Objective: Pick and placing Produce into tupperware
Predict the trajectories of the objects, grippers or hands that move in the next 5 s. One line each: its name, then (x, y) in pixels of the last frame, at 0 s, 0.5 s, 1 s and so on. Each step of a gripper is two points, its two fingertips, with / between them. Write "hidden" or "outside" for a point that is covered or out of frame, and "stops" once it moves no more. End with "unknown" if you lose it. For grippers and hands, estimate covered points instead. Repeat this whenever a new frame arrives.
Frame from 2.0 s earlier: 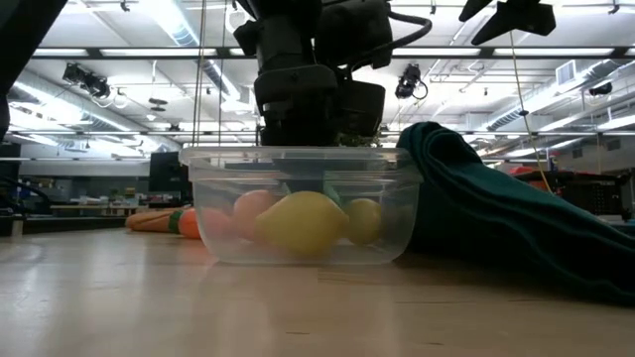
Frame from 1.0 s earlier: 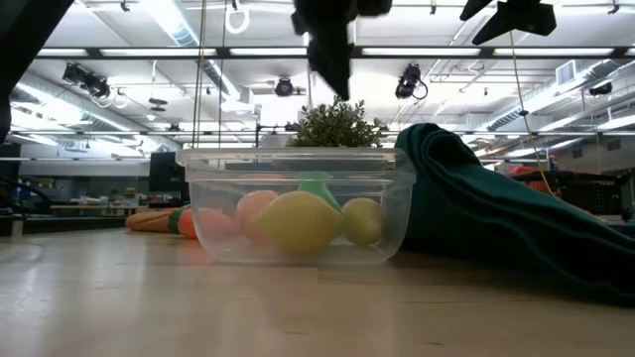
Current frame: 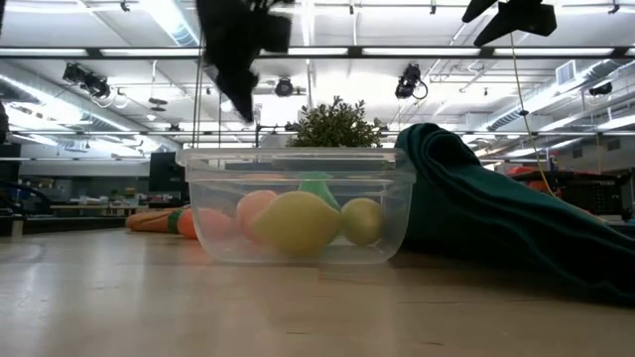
orange toy carrot: (203, 223) (203, 223) (203, 223) (203, 223) (203, 223) (203, 223) (199, 224) (199, 224) (208, 209) (219, 189) (233, 164)
robot's left gripper: (251, 123)/(250, 113) (206, 186)/(198, 183) (213, 185)/(207, 184) (212, 186)/(206, 185) (216, 190)/(206, 188) (218, 210)/(206, 210) (209, 220)/(193, 219) (204, 239)/(186, 238) (206, 237)/(193, 237) (204, 235)/(197, 234) (235, 175)/(229, 168)

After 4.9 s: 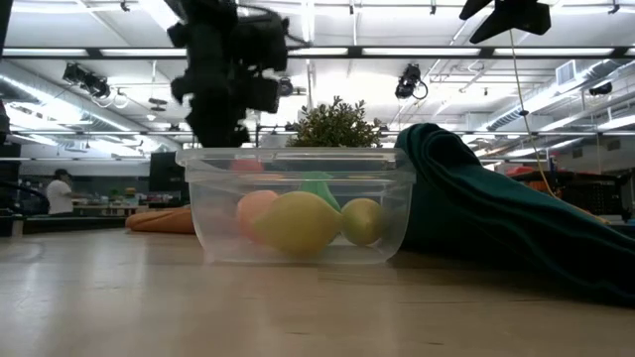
orange toy carrot: (229, 172) (257, 118) (278, 113) (296, 135) (313, 161) (323, 183) hidden hidden hidden hidden hidden
green toy pear: (315, 208) (315, 208) (315, 208) (315, 208) (316, 209) (324, 211) (329, 212) stops
robot's left gripper: (232, 184)/(226, 178) (267, 131)/(262, 118) (287, 132)/(283, 115) (317, 145)/(319, 132) (318, 181)/(319, 173) (324, 179)/(324, 169) (313, 176)/(313, 166) (264, 143)/(274, 133) (236, 174)/(260, 165) (246, 180)/(271, 171) (237, 206)/(276, 197)

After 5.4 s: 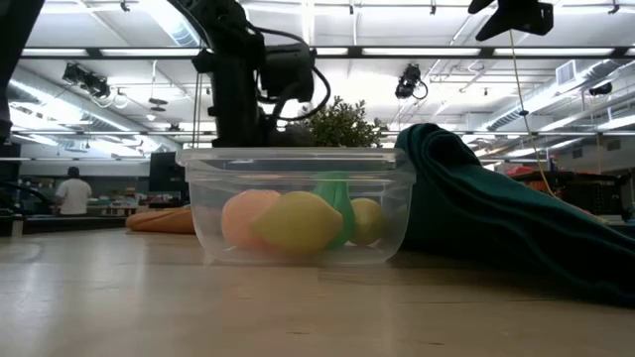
robot's left gripper: (232, 220)/(273, 215) (233, 227)/(272, 225) (236, 227)/(272, 225) (239, 227)/(268, 225) (243, 226)/(265, 225) (248, 226)/(266, 224) (250, 225)/(266, 224) (252, 210)/(266, 207) (254, 191)/(264, 188) (247, 190)/(261, 187) (233, 215)/(265, 214)

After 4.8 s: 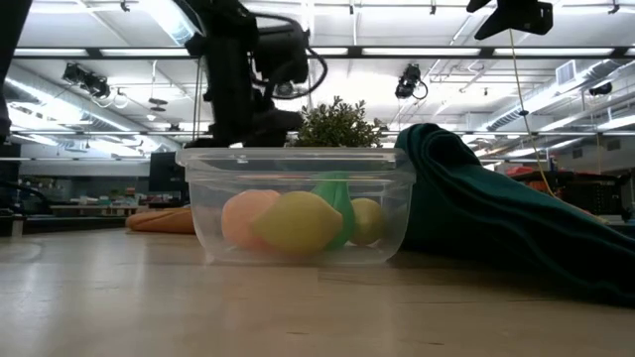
green toy pear: (329, 212) (329, 212) (329, 212) (329, 212) (329, 212) (329, 212) (329, 212) (334, 213) (339, 213) stops
robot's left gripper: (237, 202)/(266, 197) (239, 227)/(272, 227) (242, 229)/(270, 229) (248, 229)/(265, 228) (248, 227)/(264, 227) (250, 204)/(266, 201) (267, 157)/(282, 144) (309, 137)/(319, 120) (303, 189)/(312, 178) (298, 201)/(311, 185) (316, 167)/(331, 148)

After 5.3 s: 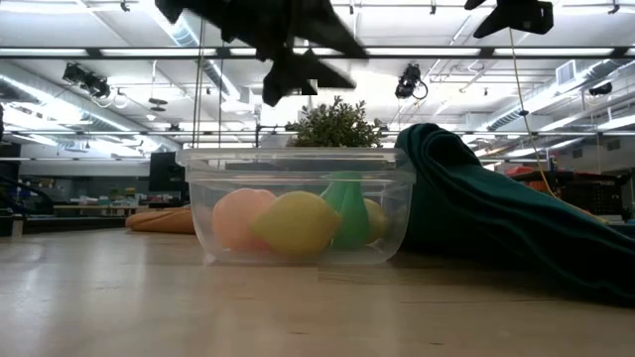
robot's left gripper: (353, 87)/(366, 61) (300, 22)/(298, 2) (239, 20)/(237, 9) (212, 34)/(210, 29) (189, 17)/(189, 17) (172, 19)/(171, 18) (166, 36)/(166, 35) (173, 65)/(173, 64) (174, 82)/(173, 80) stops
robot's right gripper: (466, 12)/(473, 34) (477, 1)/(482, 24) outside outside outside outside outside outside outside (556, 4)/(556, 4) (579, 9)/(579, 9)

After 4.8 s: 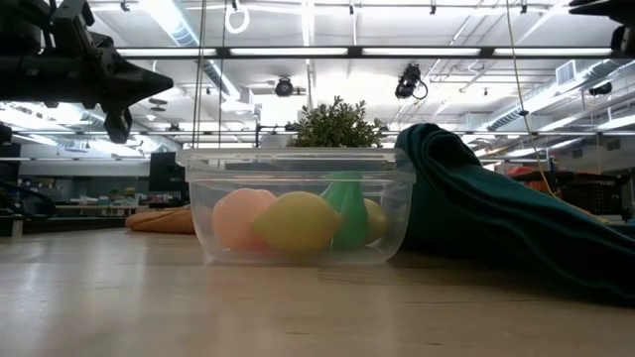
robot's right gripper: (574, 4)/(574, 4) outside outside outside (521, 18)/(521, 18) (512, 49)/(512, 49) (513, 79)/(513, 79) (508, 84)/(508, 84) stops

